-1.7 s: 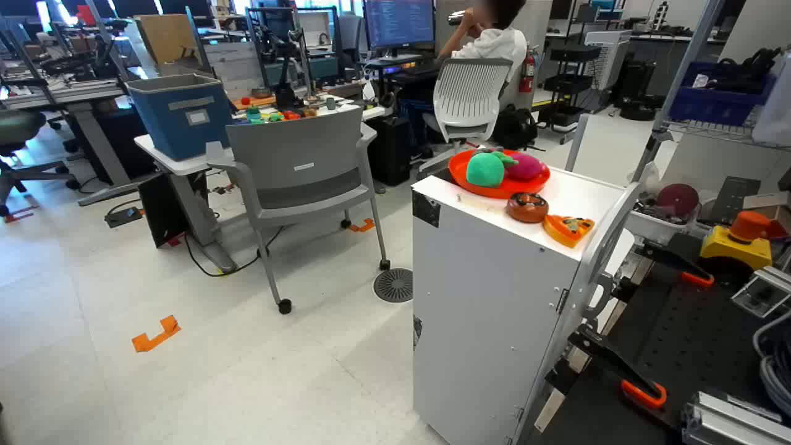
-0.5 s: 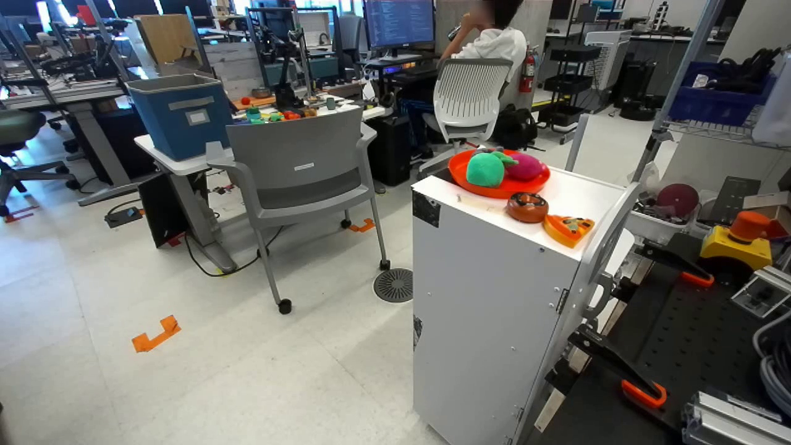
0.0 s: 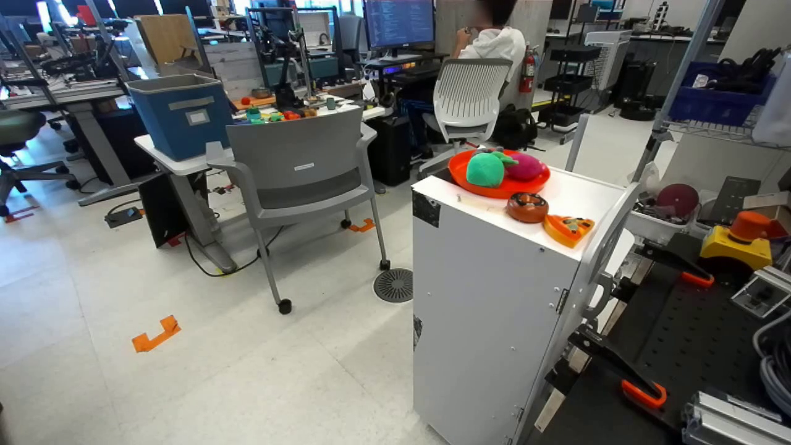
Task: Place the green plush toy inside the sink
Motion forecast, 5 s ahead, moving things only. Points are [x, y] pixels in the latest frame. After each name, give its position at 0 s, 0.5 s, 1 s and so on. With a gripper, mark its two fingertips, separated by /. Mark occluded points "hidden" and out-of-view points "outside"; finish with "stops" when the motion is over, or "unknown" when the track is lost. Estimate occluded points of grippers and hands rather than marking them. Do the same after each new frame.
gripper: outside outside outside [782, 68]/[748, 73] [711, 60]/[669, 68] [639, 63]/[597, 67] [626, 70]/[585, 70] [627, 70]/[585, 71] [627, 70]/[584, 71] [615, 71]/[571, 75] [595, 75]/[553, 85]

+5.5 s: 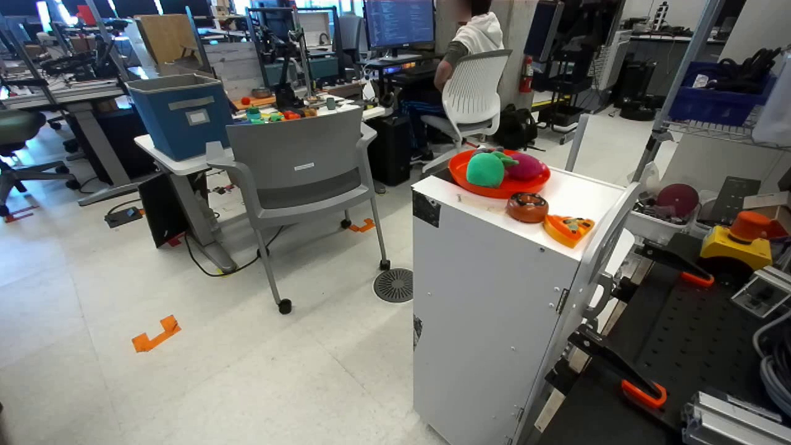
gripper: [576, 79]/[539, 90] [569, 87]/[538, 97] [570, 87]/[540, 97] [569, 86]/[538, 95] [558, 81]/[527, 90] [530, 98]/[500, 115] [514, 119]/[486, 138] [520, 133]/[493, 154] [522, 140]/[497, 161] [517, 134]/[491, 155] [507, 137]/[482, 158]

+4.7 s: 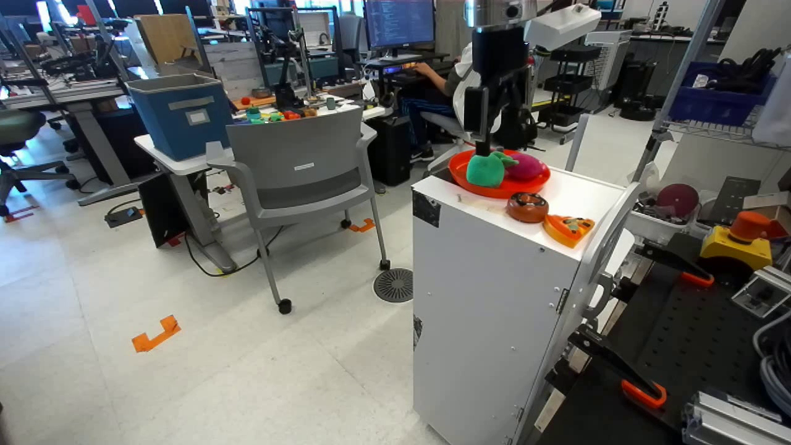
gripper: [510, 134]/[484, 155] [506, 142]/[482, 163] [504, 154]/[483, 176] [504, 154]/[483, 176] [500, 153]/[482, 175] [496, 153]/[479, 175] [494, 153]/[479, 176] [491, 154]/[477, 177] [499, 159]/[488, 179] [507, 159]/[495, 176] [511, 144]/[496, 157]

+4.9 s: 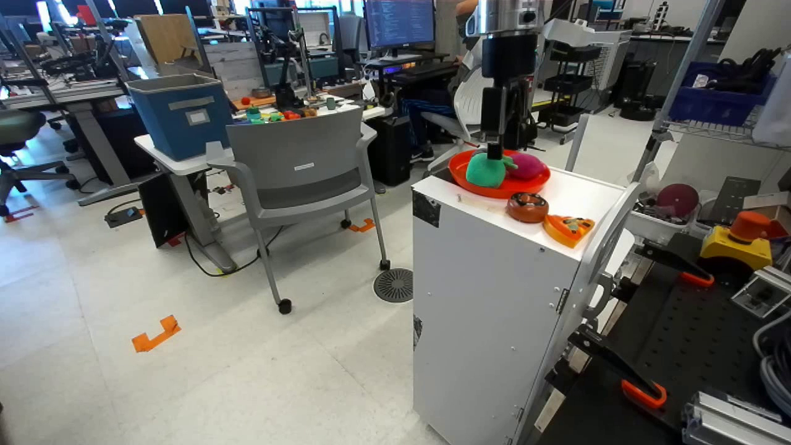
gripper: [510, 145]/[496, 159] [510, 141]/[493, 154] [507, 142]/[489, 156] [499, 149]/[483, 168] [503, 149]/[486, 168] [508, 157]/[492, 177] [506, 154]/[489, 174] [502, 148]/[485, 166] [503, 146]/[486, 165] [500, 149]/[483, 168] [497, 150]/[480, 169]

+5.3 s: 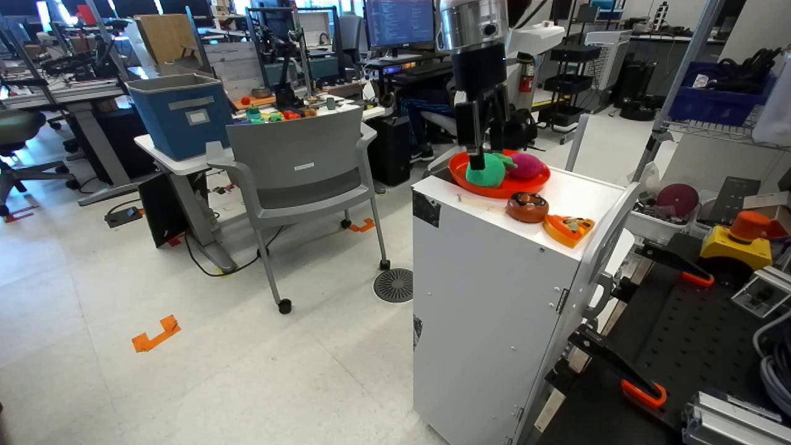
green plush toy: [486, 169] [487, 169] [488, 169] [488, 169] [491, 164] [500, 148] [513, 135] [526, 121] [542, 110] [562, 100] [579, 94]
gripper: [497, 150]/[479, 169] [494, 158]/[483, 170] [491, 164]/[489, 168] [491, 165]/[489, 167] [494, 159]/[492, 161] [503, 141]/[500, 144] [517, 130]/[514, 132] [533, 116]/[530, 118] [550, 104]/[546, 105] [571, 96]/[567, 96] [588, 89]/[584, 89]

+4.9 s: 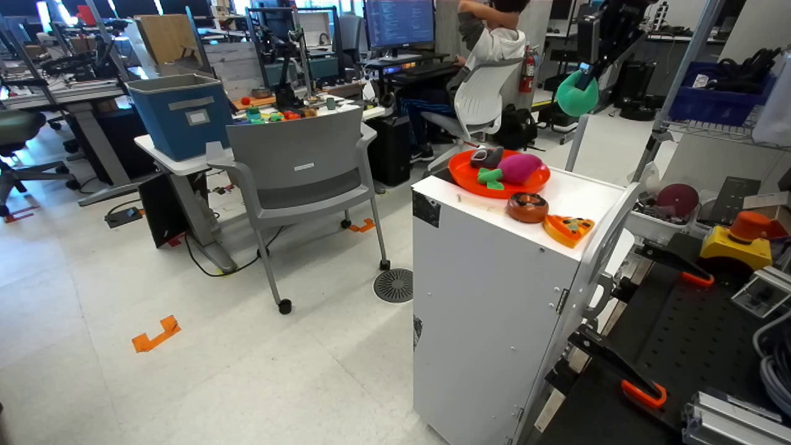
green plush toy: [577, 94] [589, 92] [600, 90] [603, 93] [602, 105] [599, 119] [596, 128] [596, 129] hidden hidden hidden
gripper: [586, 90]/[582, 90] [599, 87]/[595, 86] [610, 86]/[605, 85] [615, 90]/[611, 89] [612, 103]/[607, 102] [607, 117]/[602, 117] [603, 126]/[598, 126] [608, 125]/[593, 125] [623, 121]/[584, 120] [627, 119]/[582, 118] [621, 115]/[577, 117]

